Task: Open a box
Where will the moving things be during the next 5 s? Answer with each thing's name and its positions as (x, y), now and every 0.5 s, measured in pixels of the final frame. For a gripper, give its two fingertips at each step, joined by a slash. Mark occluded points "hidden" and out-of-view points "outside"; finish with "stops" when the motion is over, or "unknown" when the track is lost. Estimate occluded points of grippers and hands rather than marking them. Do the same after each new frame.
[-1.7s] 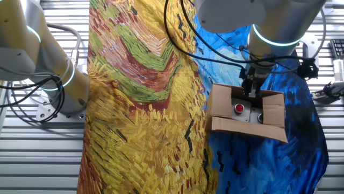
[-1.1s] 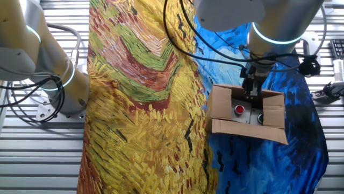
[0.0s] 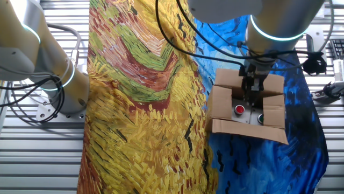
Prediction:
gripper: (247, 74)/(248, 98) (247, 82)/(248, 102) (245, 93)/(246, 104) (245, 98)/(245, 104) (241, 101)/(242, 107) (239, 103)/(239, 109) (236, 104)/(236, 110) (233, 104)/(233, 110) (232, 100)/(233, 107) (230, 96)/(230, 102) (222, 91)/(222, 97)

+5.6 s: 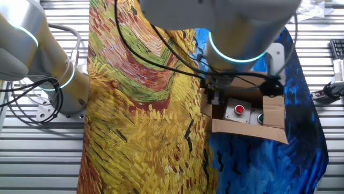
gripper: (211, 90)/(211, 96) (206, 91)/(206, 97) (201, 93)/(201, 99) (200, 95)/(200, 101) (200, 96)/(200, 102) (202, 98)/(202, 104) (203, 100)/(203, 106) (207, 100)/(207, 106) (207, 101)/(207, 107) (207, 98)/(207, 104) (204, 91)/(204, 97)

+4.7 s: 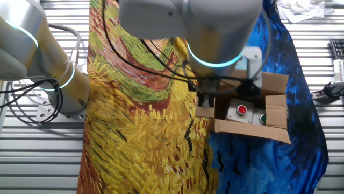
gripper: (206, 95)/(206, 101) (205, 90)/(205, 97) (219, 89)/(219, 96) (241, 94)/(242, 100) (250, 98)/(250, 104) (252, 101)/(253, 107) (255, 100)/(256, 106) (258, 98)/(259, 104) (261, 97)/(263, 103) (261, 98)/(263, 104) (259, 104)/(261, 110)

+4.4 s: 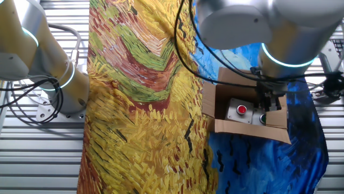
gripper: (261, 98)/(263, 104) (259, 104)/(261, 110) (260, 106)/(261, 112) (262, 104)/(263, 110) (264, 102)/(266, 108) (267, 100)/(269, 106) stops

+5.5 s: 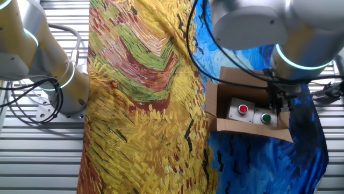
gripper: (272, 98)/(274, 104) (277, 96)/(278, 103) (281, 97)/(282, 103) (287, 96)/(289, 103) (291, 97)/(293, 103) (293, 99)/(296, 106) (296, 104)/(298, 110) (297, 107)/(299, 113) (297, 109)/(299, 115) stops

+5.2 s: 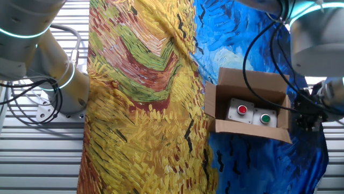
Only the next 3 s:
gripper: (295, 112)/(296, 118) (293, 113)/(294, 119) (294, 111)/(295, 117) (294, 101)/(295, 107) (280, 91)/(281, 97) (254, 86)/(255, 93) (254, 85)/(254, 92)

